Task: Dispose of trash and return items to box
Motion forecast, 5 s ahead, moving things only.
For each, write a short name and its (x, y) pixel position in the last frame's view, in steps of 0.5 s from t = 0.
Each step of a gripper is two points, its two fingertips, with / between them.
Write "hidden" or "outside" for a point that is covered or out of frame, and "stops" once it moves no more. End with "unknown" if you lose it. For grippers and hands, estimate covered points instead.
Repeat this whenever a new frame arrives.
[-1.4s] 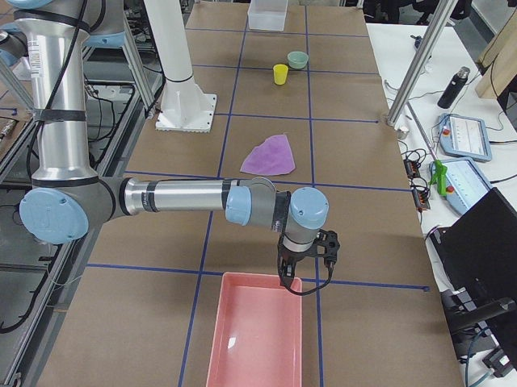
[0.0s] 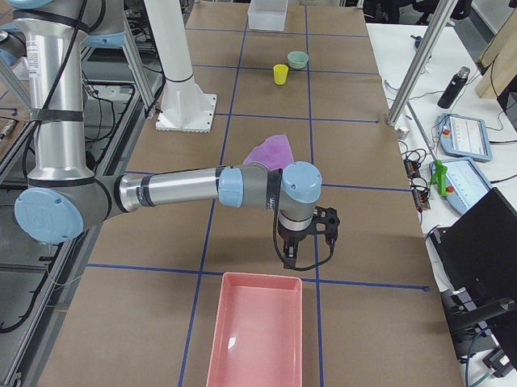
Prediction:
pale green bowl: (298, 60) (298, 60) (298, 60) (298, 60) (298, 60) (296, 55) (300, 30) (302, 8) (290, 5) (277, 1) (273, 4)
robot's left gripper: outside (296, 18)/(299, 25) (296, 40)/(301, 45) (295, 51)/(300, 56) (295, 55)/(297, 58) (292, 52)/(292, 52) (299, 28)/(299, 28) (299, 3)/(299, 3) outside outside outside

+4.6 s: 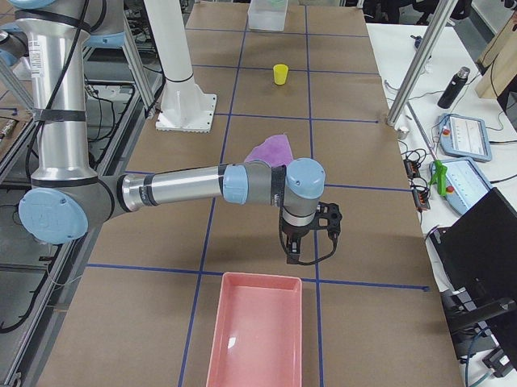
pale green bowl: (275, 1) (272, 4) (270, 8) (267, 12) (267, 13) stops
robot's left gripper: outside (271, 1)/(271, 2) (268, 7)/(268, 7) (266, 7)/(266, 7) (272, 3)/(272, 7) outside outside outside (299, 12)/(305, 16) (299, 16)/(305, 20) (299, 18)/(304, 22)
robot's right gripper: (292, 231)/(291, 260) (291, 232)/(291, 260) (291, 232)/(290, 261) (291, 232)/(290, 261) (292, 228)/(292, 256) (291, 201)/(290, 225) (286, 175)/(286, 196) (280, 145)/(279, 164) (270, 138)/(270, 155) (256, 143)/(258, 159) (259, 151)/(260, 161)

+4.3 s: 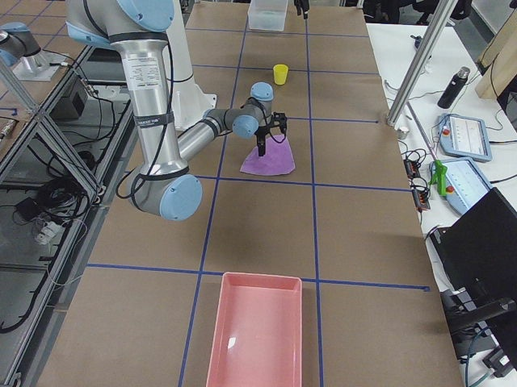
yellow cup: (280, 74) (280, 74) (280, 74) (280, 74) hidden hidden hidden (280, 74) (287, 64) (296, 51) (298, 31)
purple cloth: (271, 157) (272, 157) (273, 156) (275, 155) (283, 153) (288, 157) (288, 168) (288, 179) (274, 222) (258, 272) (251, 308)
robot's left gripper: (299, 15)/(305, 19) (299, 17)/(304, 21) (298, 20)/(303, 25) (295, 28)/(299, 32) (284, 46)/(288, 50) (277, 57)/(280, 63) (276, 64)/(279, 69) (278, 69)/(279, 70) (277, 68)/(277, 69) (288, 53)/(289, 53) (302, 23)/(302, 23)
robot's right gripper: (259, 141)/(261, 157) (257, 147)/(259, 162) (263, 155)/(263, 157) (269, 145)/(269, 145) (278, 139)/(278, 139) (287, 146)/(287, 146) (290, 154)/(290, 154) (288, 168)/(288, 169) (278, 195)/(278, 195) (258, 261)/(258, 261) (245, 309)/(245, 310)

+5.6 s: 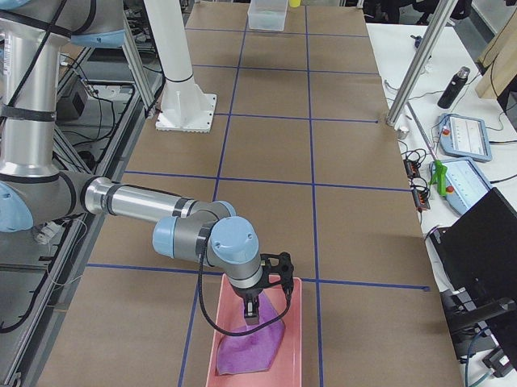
yellow cup: (295, 1) hidden hidden hidden hidden (272, 1) stops
robot's right gripper: (256, 285)/(257, 315) (268, 252)/(268, 284) (271, 244)/(271, 274) (271, 241)/(272, 271) (272, 239)/(273, 270) (272, 238)/(273, 269) (271, 238)/(272, 269) (271, 239)/(272, 269) (269, 240)/(270, 271) (264, 249)/(262, 279) (267, 248)/(260, 277)

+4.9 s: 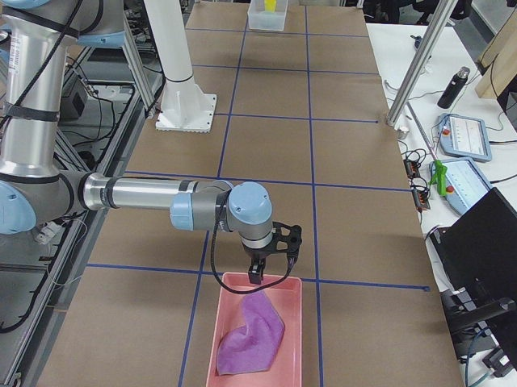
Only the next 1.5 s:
robot's right gripper: (267, 249)/(261, 278) (266, 246)/(260, 275) (270, 243)/(264, 271) (273, 241)/(267, 269)

